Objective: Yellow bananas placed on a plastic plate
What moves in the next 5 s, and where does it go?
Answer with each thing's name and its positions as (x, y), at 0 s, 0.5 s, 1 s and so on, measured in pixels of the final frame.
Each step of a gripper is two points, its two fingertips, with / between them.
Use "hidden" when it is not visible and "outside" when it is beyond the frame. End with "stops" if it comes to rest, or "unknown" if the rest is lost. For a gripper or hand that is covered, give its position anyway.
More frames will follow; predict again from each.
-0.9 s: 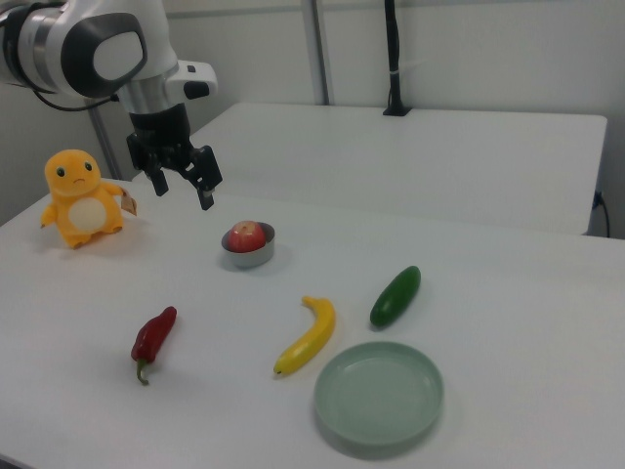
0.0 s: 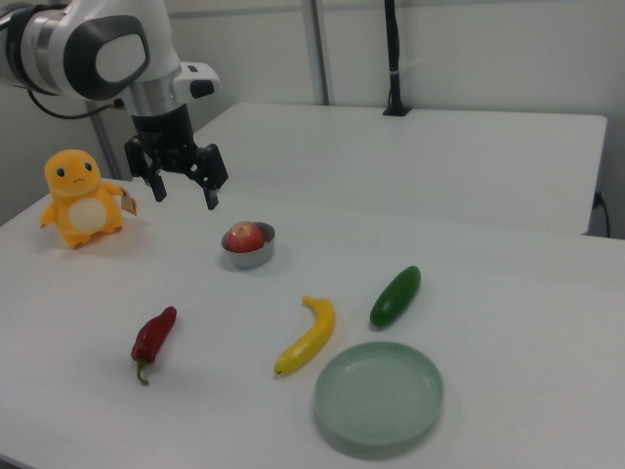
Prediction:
yellow banana: (315, 336) (315, 336) (315, 336) (315, 336) (315, 336) (315, 336) (315, 336) (313, 333) (311, 329) (310, 325) (324, 324)
gripper: (213, 206)/(166, 199) (236, 215)/(186, 211) (277, 250)/(229, 242) (305, 278)/(258, 268) (323, 305)/(279, 295) (335, 326)/(291, 317) (336, 336)/(299, 329) (325, 339)/(309, 336) (324, 339)/(311, 336) (322, 323)/(308, 320) (303, 280)/(289, 277)

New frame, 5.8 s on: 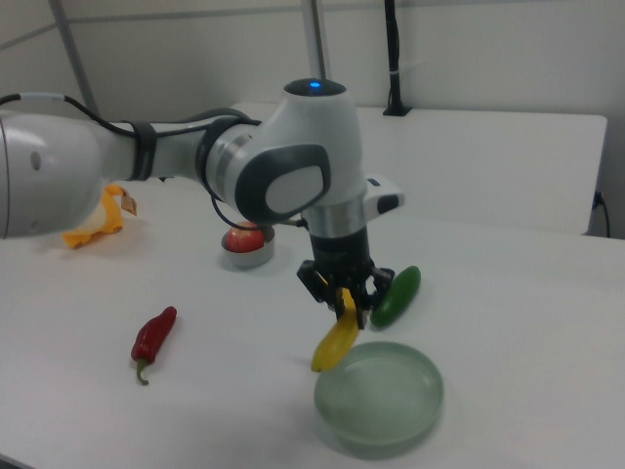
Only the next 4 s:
yellow banana: (345, 322) (362, 346) (379, 369) (391, 385) stops
gripper: (362, 323)/(345, 320) (401, 371)/(383, 368) (406, 385)/(389, 383) (416, 385)/(378, 380) (424, 382)/(369, 375) (407, 329)/(355, 313) (303, 225)/(263, 201) (219, 202)/(179, 185) (216, 199)/(173, 188)

